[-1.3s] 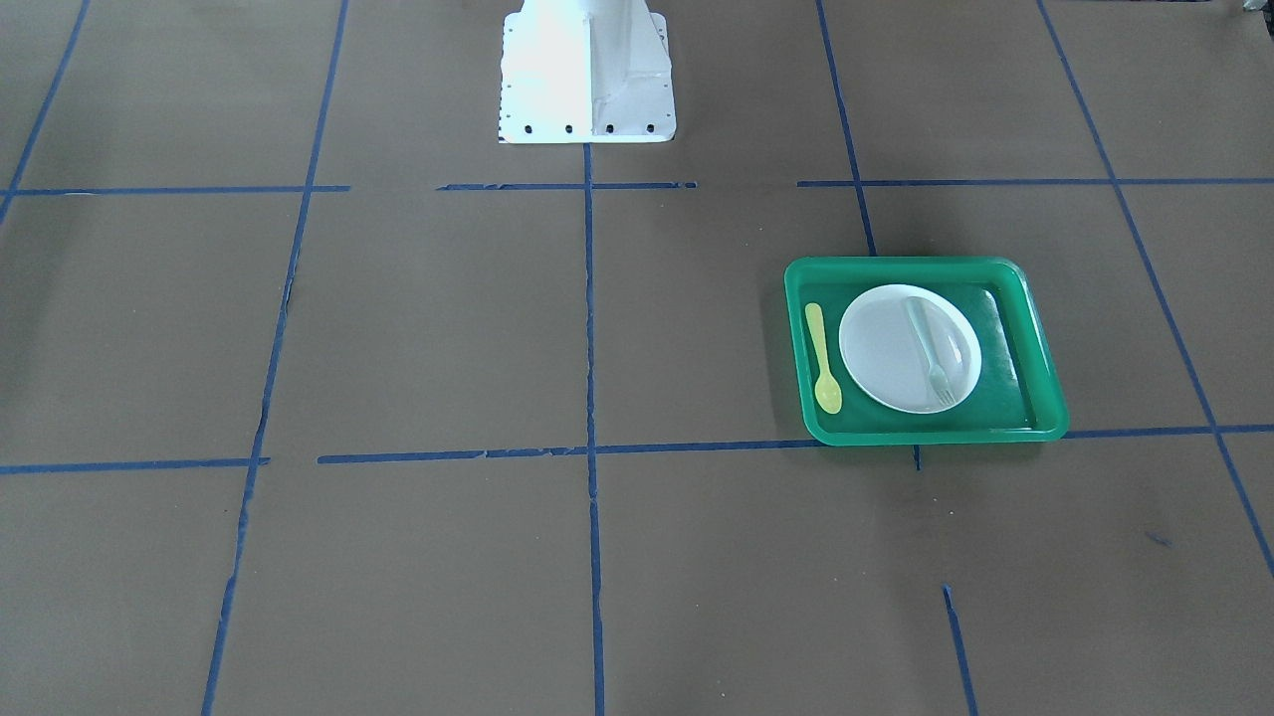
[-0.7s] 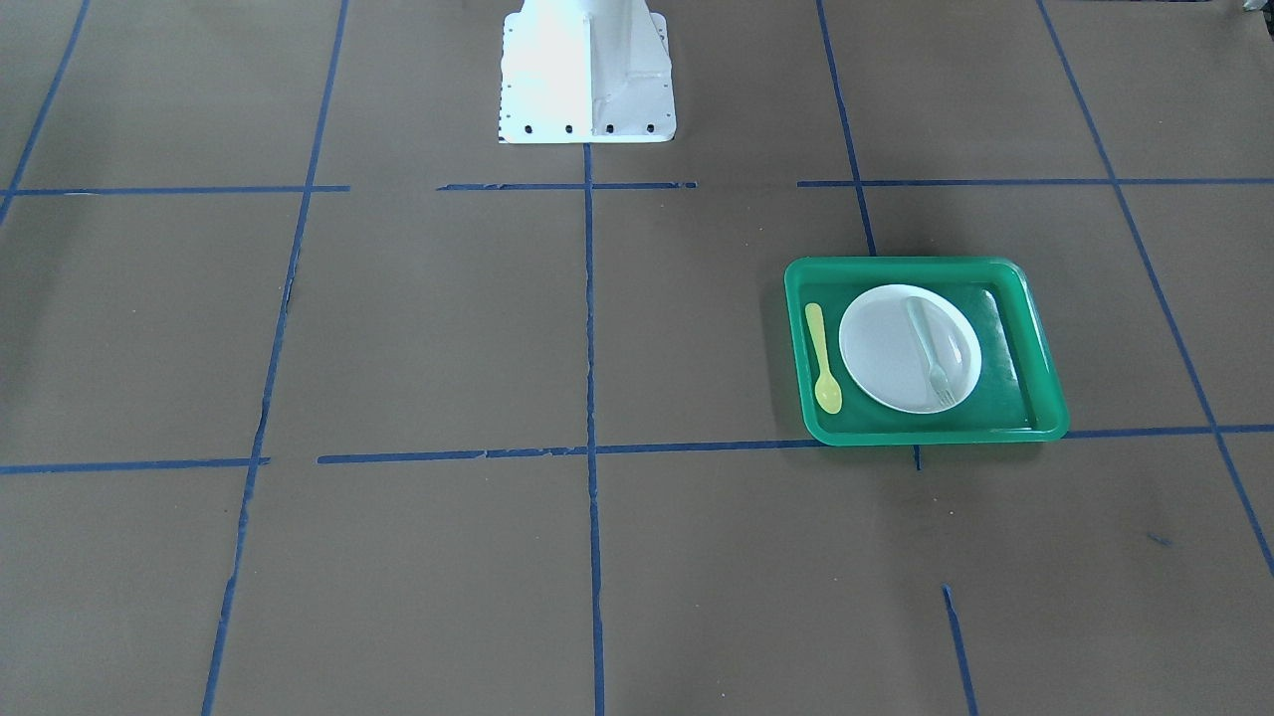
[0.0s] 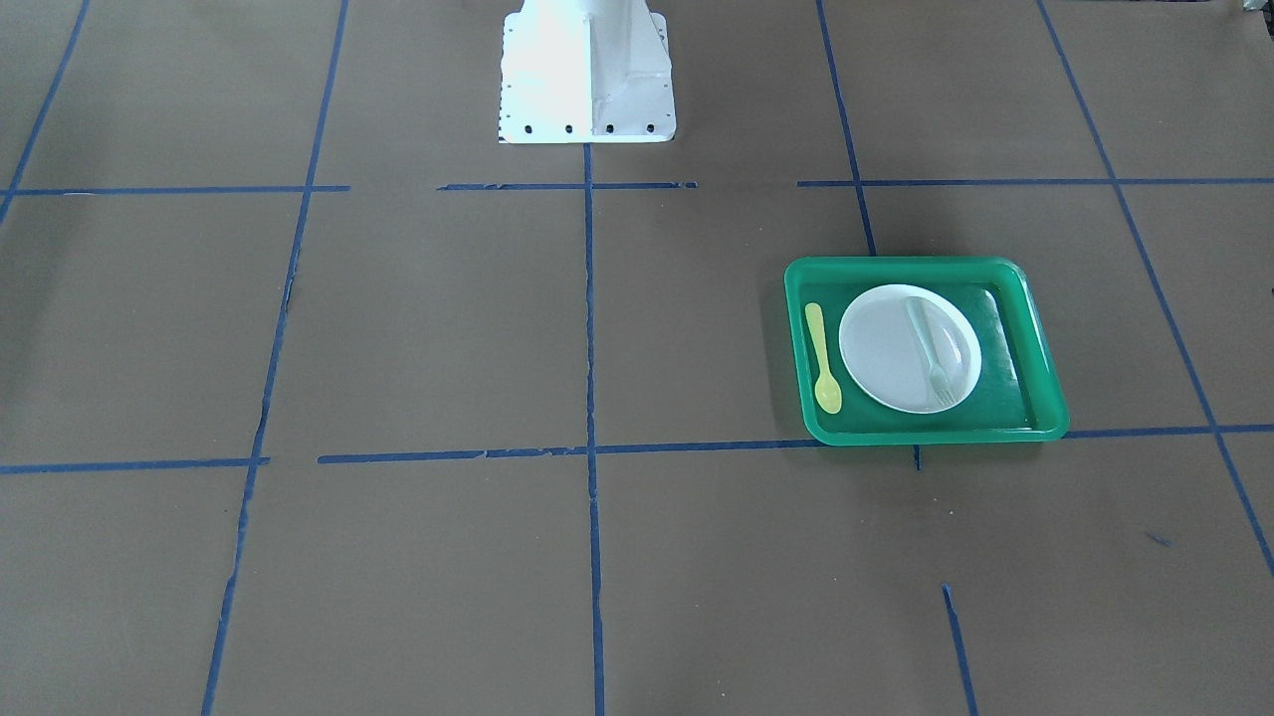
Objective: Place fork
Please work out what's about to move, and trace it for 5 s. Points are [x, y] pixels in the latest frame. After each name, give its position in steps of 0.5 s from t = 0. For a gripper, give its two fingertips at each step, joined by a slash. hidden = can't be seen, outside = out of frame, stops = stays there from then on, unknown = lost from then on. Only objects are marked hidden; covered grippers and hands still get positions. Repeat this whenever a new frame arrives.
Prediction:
pale green plastic fork: [930, 348] [930, 348] [930, 348] [930, 348] [930, 348] [930, 348] [930, 348] [932, 346] [941, 338] [949, 330] [964, 323]
robot's left gripper: outside/[1227, 304] [1142, 316]/[1076, 308] [1037, 325]/[972, 326] [970, 345]/[909, 350] [949, 355]/[891, 359] [949, 354]/[897, 358] [945, 354]/[900, 359] [941, 357]/[906, 360] [927, 359]/[917, 360] [924, 353]/[914, 354] [972, 331]/[962, 331]

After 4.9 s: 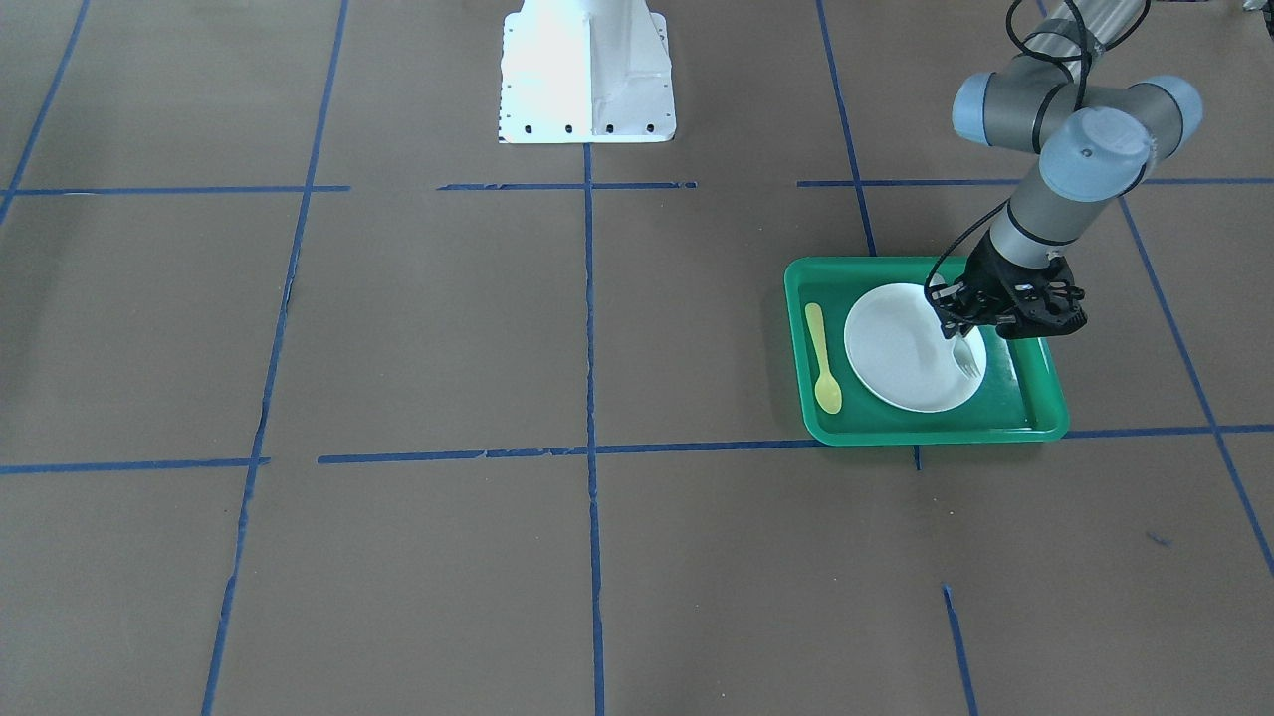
pale green plastic fork: [955, 324] [989, 319] [1010, 321] [1008, 336] [1005, 350] stops
robot's left gripper: [955, 335]/[945, 336] [1007, 327]/[997, 327] [1010, 332]/[1000, 332] [1002, 351]/[992, 351] [1003, 361]/[993, 361] [1013, 358]/[984, 357] [1075, 349]/[1028, 348] [1189, 330]/[1134, 324] outside outside outside

